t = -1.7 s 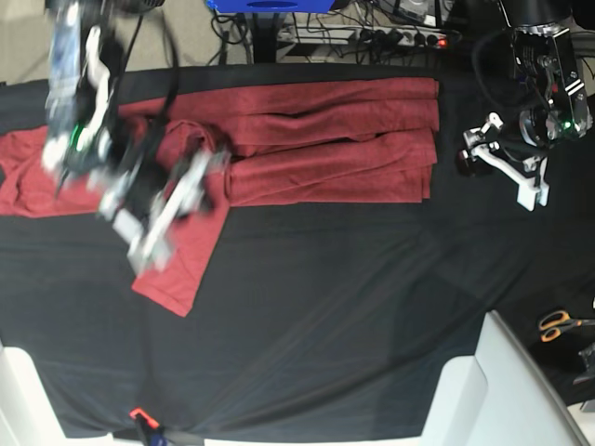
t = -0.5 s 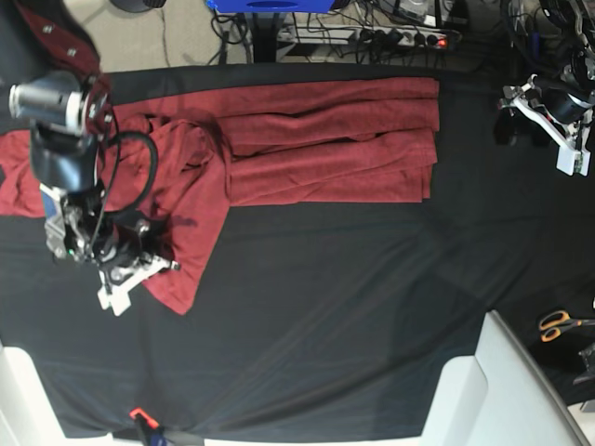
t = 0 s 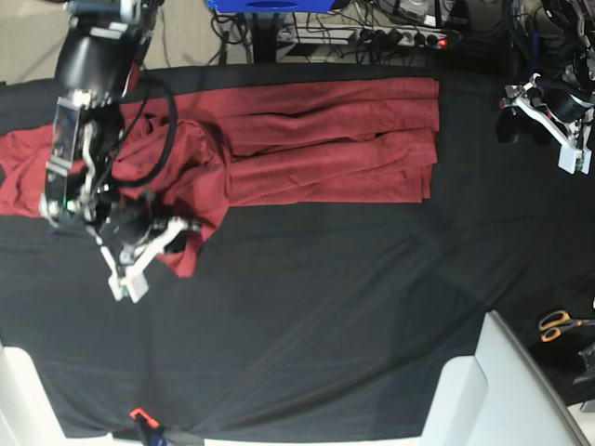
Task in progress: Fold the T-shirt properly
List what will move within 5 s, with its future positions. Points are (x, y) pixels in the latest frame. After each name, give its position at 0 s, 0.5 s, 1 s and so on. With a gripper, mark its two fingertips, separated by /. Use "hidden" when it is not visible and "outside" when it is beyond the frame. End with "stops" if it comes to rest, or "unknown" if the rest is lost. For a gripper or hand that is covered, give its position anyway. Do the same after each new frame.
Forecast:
red long-sleeved T-shirt: (230, 156) (230, 154) (230, 151) (231, 151) (231, 151) (231, 151) (231, 151) (231, 150) (232, 150) (245, 154) (268, 159)
robot's left gripper: (533, 141)/(502, 139) (537, 143)/(505, 140) (556, 130)/(525, 126) (546, 128)/(515, 122) (524, 137)/(493, 133) (501, 139)/(456, 130) (453, 153)/(413, 147) (426, 157)/(391, 154) (400, 138)/(398, 138) (452, 161)/(451, 161) (472, 187)/(470, 186)
robot's right gripper: (179, 254)/(179, 254) (273, 200)/(272, 200) (329, 177)/(329, 177) (375, 144)/(375, 145) (380, 139)/(352, 161) (316, 224)/(279, 242) (210, 192)/(174, 198) stops

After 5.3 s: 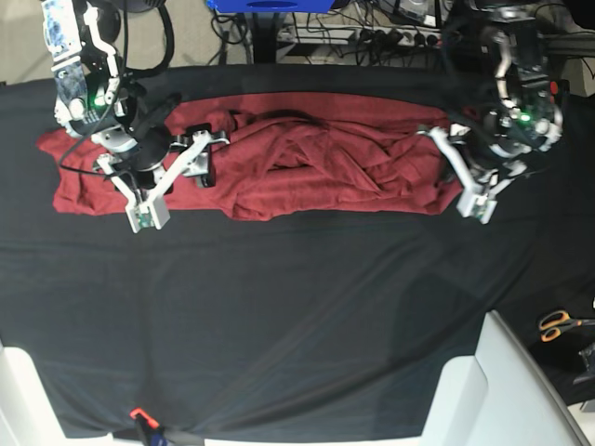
red long-sleeved T-shirt: (260, 159) (232, 157) (228, 157) (224, 157) (217, 158) stops
robot's left gripper: (445, 177)/(442, 176) (352, 173)/(349, 172) (307, 174)/(305, 172) (289, 194)/(286, 194) (266, 185)/(264, 185) (266, 192)/(264, 192) (250, 187)/(247, 186) (239, 203)/(201, 181) (326, 230)/(313, 226) (529, 137)/(529, 137) (538, 118)/(538, 118)
robot's right gripper: (210, 190)/(174, 195) (210, 190)/(174, 195) (211, 186)/(175, 191) (211, 184)/(176, 189) (211, 184)/(176, 189) (212, 184)/(176, 189) (212, 184)/(176, 189) (205, 176)/(169, 181) (224, 175)/(189, 186) (293, 189)/(266, 213) (293, 170)/(266, 192)

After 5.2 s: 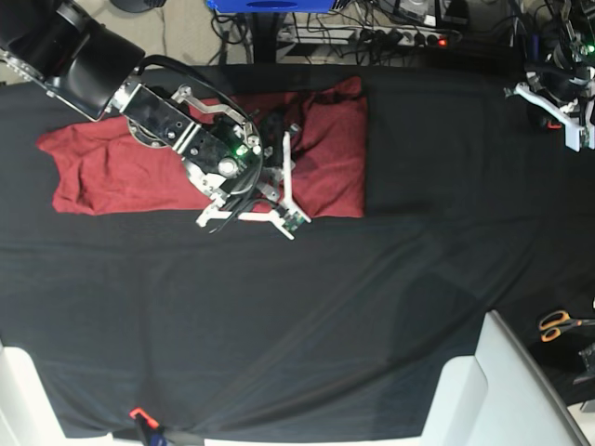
robot's left gripper: (534, 121)/(534, 121) (530, 114)/(530, 114) (528, 110)/(528, 110) (528, 111)/(528, 111) (528, 111)/(528, 111) (526, 108)/(526, 108) (526, 110)/(526, 110) (527, 110)/(527, 110) (528, 120)/(528, 120) stops
robot's right gripper: (276, 183)/(258, 200) (261, 194)/(257, 198) (291, 181)/(268, 200) (271, 191)/(248, 209) (284, 187)/(262, 203) (270, 207)/(265, 211) (254, 214)/(249, 218) (247, 226)/(222, 246) (270, 170)/(246, 188) (302, 121)/(279, 139) (282, 128)/(257, 143)

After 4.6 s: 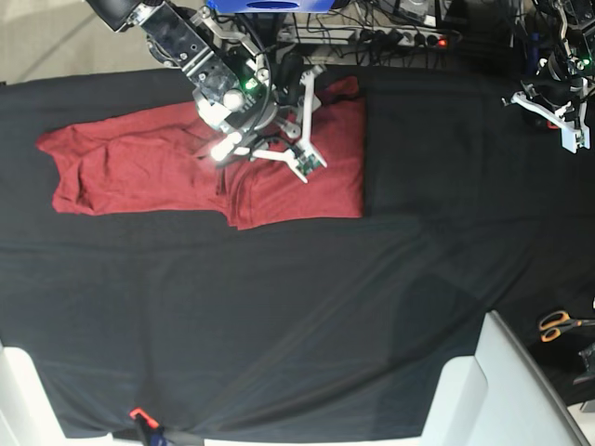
robot's left gripper: (528, 122)/(528, 122) (528, 119)/(528, 119) (517, 117)/(517, 117) (517, 117)/(517, 117) (517, 117)/(517, 117) (517, 117)/(517, 117) (517, 117)/(517, 117) (516, 120)/(516, 120) (516, 117)/(516, 117) (519, 115)/(519, 115) (527, 118)/(527, 118)
robot's right gripper: (303, 121)/(279, 139) (278, 127)/(250, 144) (310, 135)/(281, 149) (290, 145)/(261, 149) (284, 141)/(256, 144) (271, 141)/(268, 141) (263, 141)/(260, 141) (246, 137)/(243, 138) (216, 145)/(214, 145) (228, 133)/(202, 131) (244, 179)/(234, 181)

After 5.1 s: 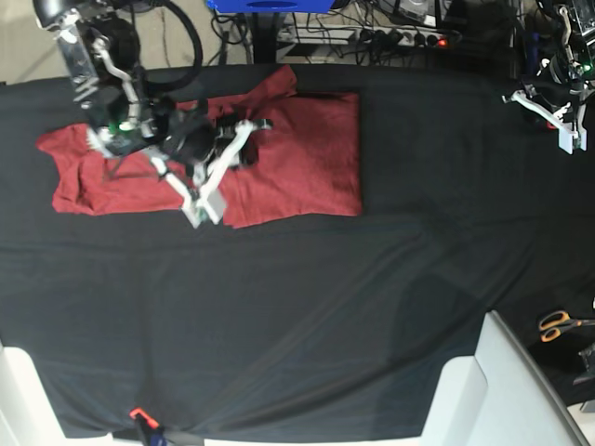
red long-sleeved T-shirt: (214, 157) (214, 155) (214, 155) (214, 155) (214, 155) (215, 155) (218, 155) (220, 155) (223, 154) (227, 153) (212, 152)
robot's left gripper: (527, 118)/(527, 118) (526, 112)/(526, 112) (526, 112)/(526, 112) (522, 107)/(522, 107) (521, 101)/(520, 101) (509, 102)/(508, 102) stops
robot's right gripper: (254, 167)/(245, 169) (245, 121)/(237, 121) (206, 179)/(196, 180) (63, 229)/(33, 231) (38, 213)/(19, 191) (64, 189)/(43, 166) (97, 185)/(74, 167) (122, 179)/(102, 164) (138, 170)/(116, 159) (133, 145)/(130, 143) (107, 148)/(106, 147)

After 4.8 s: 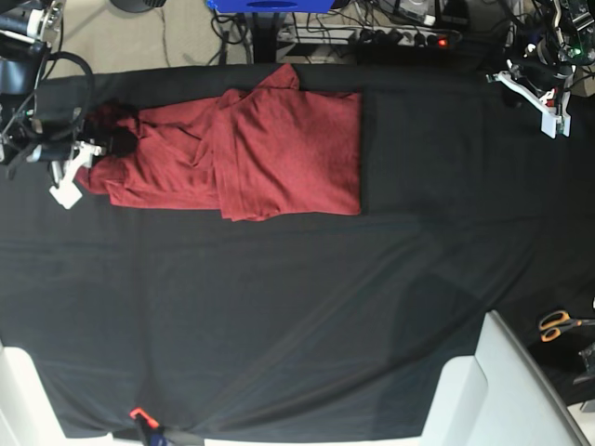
red long-sleeved T-shirt: (229, 152) (194, 152) (159, 152) (156, 151) (182, 151) (188, 151) stops
robot's right gripper: (133, 144)/(130, 143) (58, 146)/(56, 144) (40, 164)/(37, 162) (62, 190)/(60, 187) (152, 169)/(149, 166) (187, 163)/(184, 160) (201, 168)/(197, 165) (224, 168)/(204, 154) (259, 159)/(235, 150) (268, 181)/(243, 173) (152, 206)/(148, 203)

